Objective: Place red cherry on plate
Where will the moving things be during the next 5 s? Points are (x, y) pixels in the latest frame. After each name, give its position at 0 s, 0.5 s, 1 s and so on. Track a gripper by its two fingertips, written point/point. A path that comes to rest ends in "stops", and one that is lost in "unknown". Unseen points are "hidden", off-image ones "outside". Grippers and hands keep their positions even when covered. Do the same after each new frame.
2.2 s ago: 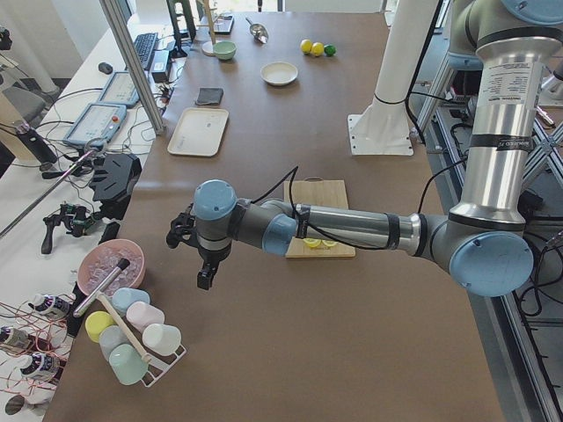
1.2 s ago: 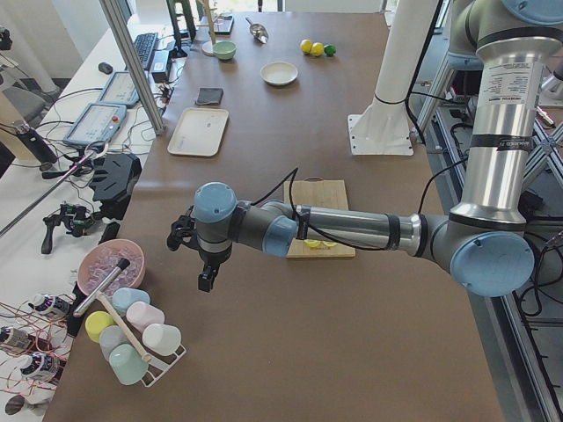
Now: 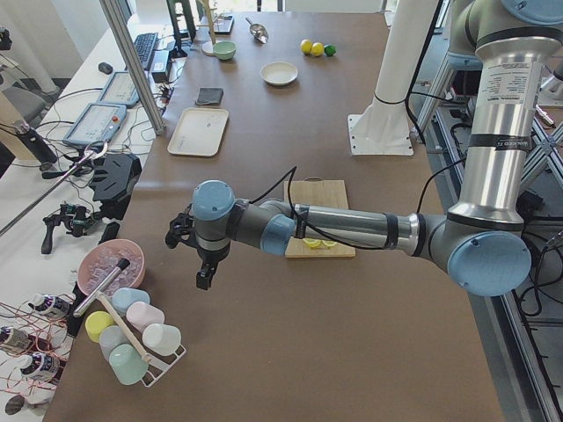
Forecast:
robot's left gripper: (207, 285)/(220, 257) (206, 284)/(219, 256) (206, 284)/(219, 256) (206, 285)/(219, 256) (206, 285)/(219, 256) (206, 284)/(219, 256) (202, 270)/(216, 243) (196, 257)/(209, 230) (196, 269)/(209, 242) stops
robot's right gripper: (259, 14)/(259, 5) (259, 14)/(260, 5) (259, 14)/(259, 5) (259, 14)/(259, 5) (258, 14)/(259, 5) (258, 14)/(259, 5) (257, 16)/(258, 8) (253, 37)/(253, 29) (260, 55)/(258, 48) (273, 65)/(269, 59) (277, 68)/(274, 63)

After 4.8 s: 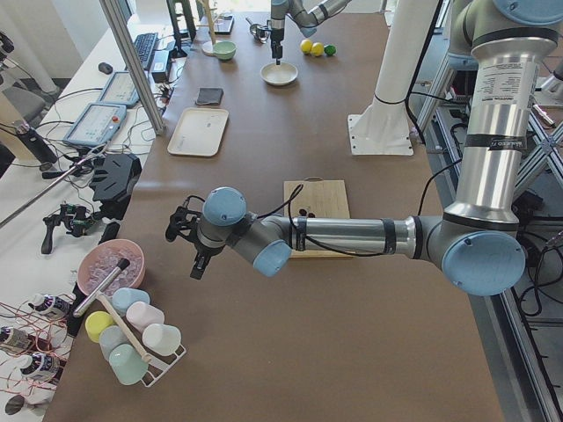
cream round plate: (279, 73) (280, 74) (281, 74) (277, 80) (268, 90) (271, 113) (273, 125) (273, 128) stops
robot's left gripper: (196, 272)/(208, 245) (196, 272)/(208, 244) (196, 272)/(208, 244) (195, 270)/(208, 243) (196, 271)/(207, 243) (196, 272)/(208, 245) (195, 274)/(207, 246) (194, 272)/(206, 245) (194, 261)/(203, 233) (223, 226)/(226, 198) (258, 215)/(261, 189)
robot's right gripper: (277, 67)/(273, 61) (276, 68)/(274, 66) (274, 67)/(274, 67) (273, 63)/(273, 63) (264, 78)/(264, 78) (268, 105)/(268, 105) (271, 114)/(271, 114) (272, 118)/(272, 116) (268, 113)/(269, 106) (254, 89)/(256, 84) (249, 70)/(249, 65)

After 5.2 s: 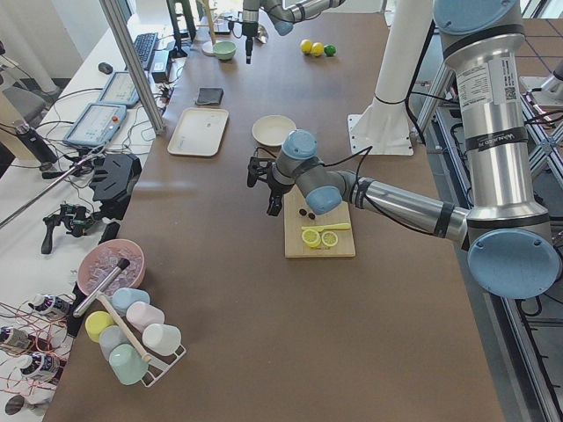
pair of dark red cherries: (307, 214) (307, 214) (307, 214) (307, 214) (308, 214) (308, 213) (304, 201) (286, 163) (273, 133) (273, 127) hidden
robot's left gripper: (269, 213)/(272, 189) (286, 214)/(290, 194) (298, 215)/(303, 197) (300, 218)/(305, 201) (299, 218)/(302, 208) (301, 215)/(301, 213) (296, 202)/(297, 200) (276, 166)/(277, 165) (267, 130)/(267, 128) (266, 125)/(266, 123) (265, 126)/(266, 118)

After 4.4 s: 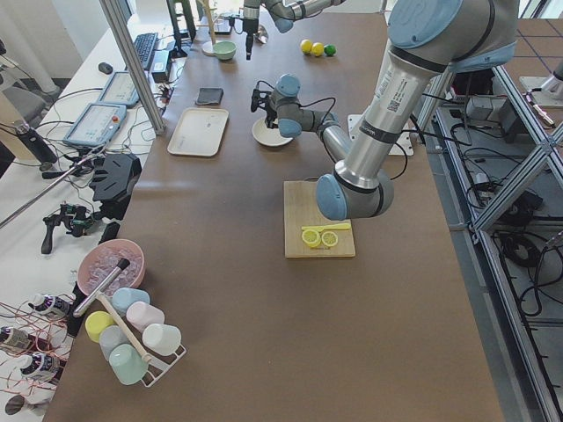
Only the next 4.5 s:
robot's left gripper: (266, 124)/(267, 123) (264, 125)/(265, 119) (265, 131)/(266, 113) (240, 148)/(242, 128) (204, 194)/(216, 175) (198, 252)/(213, 231) (204, 292)/(215, 265) (210, 294)/(218, 263) (220, 288)/(226, 257) (223, 291)/(228, 260)
robot's right gripper: (248, 62)/(248, 57) (247, 62)/(248, 57) (247, 60)/(248, 55) (248, 52)/(249, 47) (251, 40)/(251, 34) (256, 22)/(255, 14) (262, 12)/(261, 3) (267, 13)/(267, 4) stops

